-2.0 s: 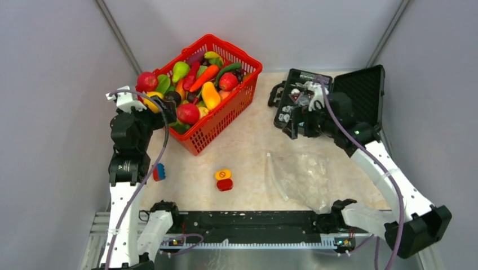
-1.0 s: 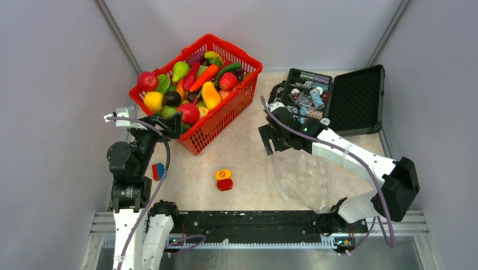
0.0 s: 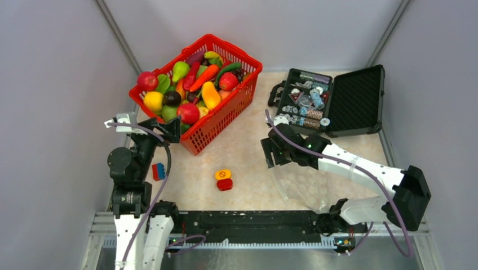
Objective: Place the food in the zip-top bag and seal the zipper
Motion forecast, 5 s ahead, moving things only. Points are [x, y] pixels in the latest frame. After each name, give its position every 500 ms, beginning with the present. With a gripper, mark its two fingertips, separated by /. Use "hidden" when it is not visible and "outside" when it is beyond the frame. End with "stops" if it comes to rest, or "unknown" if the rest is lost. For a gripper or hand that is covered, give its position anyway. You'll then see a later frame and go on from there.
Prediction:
clear zip-top bag: [300, 179] [300, 179] [300, 179] [300, 179] [299, 176] [293, 167] [284, 158] [275, 152] [272, 151] [274, 150] [277, 143]
robot's left gripper: [157, 116]/[179, 115] [158, 117]/[179, 115] [159, 118]/[180, 116] [162, 118]/[182, 116] [163, 125]/[184, 124] [185, 127]/[202, 133] [239, 144]/[252, 152] [256, 131]/[270, 135] [260, 136]/[269, 139] [264, 139]/[264, 139] [271, 134]/[271, 134]
robot's right gripper: [267, 160]/[283, 155] [266, 172]/[280, 164] [271, 174]/[282, 167] [275, 172]/[279, 170] [274, 164]/[274, 163] [277, 159]/[277, 159] [277, 137]/[277, 137] [276, 137]/[277, 137] [274, 137]/[274, 137] [266, 140]/[277, 140] [277, 131]/[289, 133]

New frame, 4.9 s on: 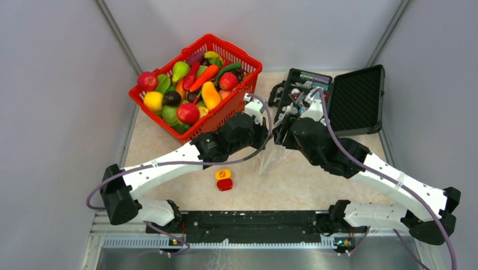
clear zip-top bag: [276, 143] [279, 138] [279, 138] [279, 139] [281, 139] [281, 139] [280, 140] [287, 141] [274, 152] [267, 153] [266, 152]
robot's left gripper: [271, 135]/[271, 135] [271, 135]/[271, 135] [271, 134]/[271, 134] [273, 135]/[273, 135] [270, 132]/[270, 132] [273, 134]/[273, 134] [272, 136]/[272, 136] [279, 134]/[279, 134] [274, 138]/[275, 138] [257, 133]/[272, 138] [218, 106]/[240, 110]
robot's right gripper: [274, 130]/[287, 132] [279, 135]/[291, 137] [281, 131]/[292, 134] [278, 131]/[288, 133] [286, 138]/[289, 139] [280, 138]/[290, 140] [293, 142]/[293, 142] [297, 128]/[297, 128] [293, 141]/[294, 141] [278, 136]/[278, 136] [274, 136]/[275, 136]

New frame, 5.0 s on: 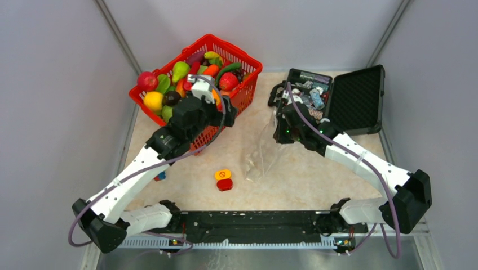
clear zip-top bag: [266, 151] [264, 151] [264, 151] [264, 151] [264, 151] [262, 145] [271, 143] stops
red apple: hidden [188, 113] [185, 110] [182, 109] [202, 100] [252, 135] [255, 135] [258, 131] [258, 133] [261, 147] [261, 147]
robot's left gripper: [213, 105]/[235, 108] [175, 106]/[199, 104] [175, 115]/[196, 112] [178, 112]/[194, 110] [197, 100]/[209, 101] [251, 133]/[258, 140] [257, 135]/[268, 141] [252, 128]/[266, 134] [253, 128]/[271, 138] [243, 124]/[263, 134] [252, 140]/[257, 143]

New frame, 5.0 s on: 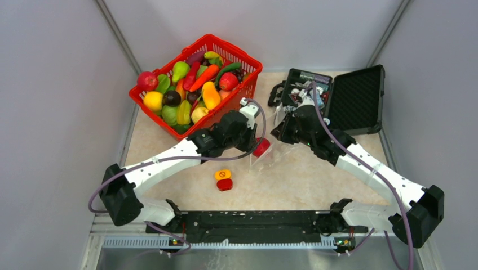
clear zip-top bag: [273, 142] [264, 125] [290, 129] [272, 144] [269, 144] stops
red apple: [261, 147] [244, 139] [292, 145] [267, 154] [264, 155] stops
robot's left gripper: [254, 141]/[256, 142] [264, 126]/[264, 126] [279, 139]/[279, 139] [271, 148]/[271, 148] [242, 119]/[261, 128] [194, 94]/[211, 98] [193, 96]/[202, 99] [196, 93]/[202, 97] [197, 93]/[202, 96] [199, 95]/[201, 97] [201, 92]/[201, 92]
robot's right gripper: [272, 132]/[272, 132] [287, 122]/[288, 122] [296, 121]/[296, 121] [282, 131]/[282, 131] [280, 130]/[280, 130] [277, 130]/[277, 130] stops

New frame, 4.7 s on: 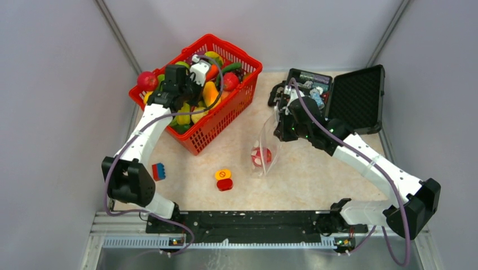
clear zip-top bag: [267, 145] [267, 145] [267, 143] [268, 141] [268, 139] [270, 137] [271, 136] [270, 137] [260, 137] [274, 135] [285, 136]
red apple: [261, 157] [261, 157] [262, 155] [261, 153] [261, 152] [263, 150] [264, 149] [264, 149] [248, 148] [271, 147] [286, 150]
thin red chili pepper: [193, 106] [193, 106] [206, 110] [240, 124] [259, 135] [263, 142] [264, 148] [264, 148] [248, 148] hidden hidden
robot's left gripper: [201, 96]/[201, 96] [196, 85]/[196, 85] [213, 88]/[213, 88] [252, 113]/[252, 113] [269, 116]/[269, 116] [270, 116]/[276, 120] [256, 115]/[271, 127] [252, 143]/[262, 150] [260, 143]/[260, 143] [260, 142]/[260, 142] [263, 153]/[263, 153]
robot's right gripper: [275, 133]/[275, 132] [274, 133]/[275, 133] [274, 133]/[274, 133] [272, 129]/[272, 129] [271, 129]/[271, 129] [271, 127]/[271, 127] [273, 126]/[273, 127] [273, 128]/[274, 128] [275, 130]/[275, 130] [287, 132]/[287, 132] [284, 126]/[284, 126]

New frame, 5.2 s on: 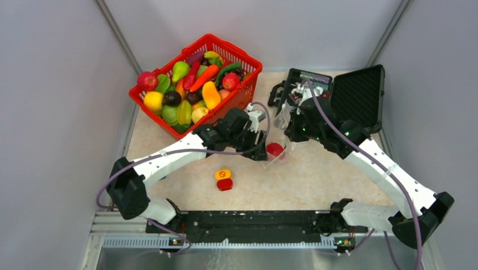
dark round plum: [172, 99] hidden hidden [172, 99] [172, 99] [173, 99] [184, 98] [235, 119] [263, 139] stops
robot's left gripper: [257, 154]/[268, 158] [233, 118]/[253, 127] [172, 94]/[195, 90] [159, 96]/[181, 88] [164, 96]/[183, 91] [167, 96]/[180, 93] [180, 91]/[192, 89] [233, 107]/[241, 111] [266, 129]/[272, 135] [268, 130]/[276, 137] [266, 128]/[276, 135]
robot's right gripper: [286, 132]/[286, 132] [287, 131]/[287, 131] [283, 133]/[284, 133] [282, 133]/[282, 133] [281, 134]/[282, 134] [281, 134]/[281, 134] [279, 132]/[279, 132] stops

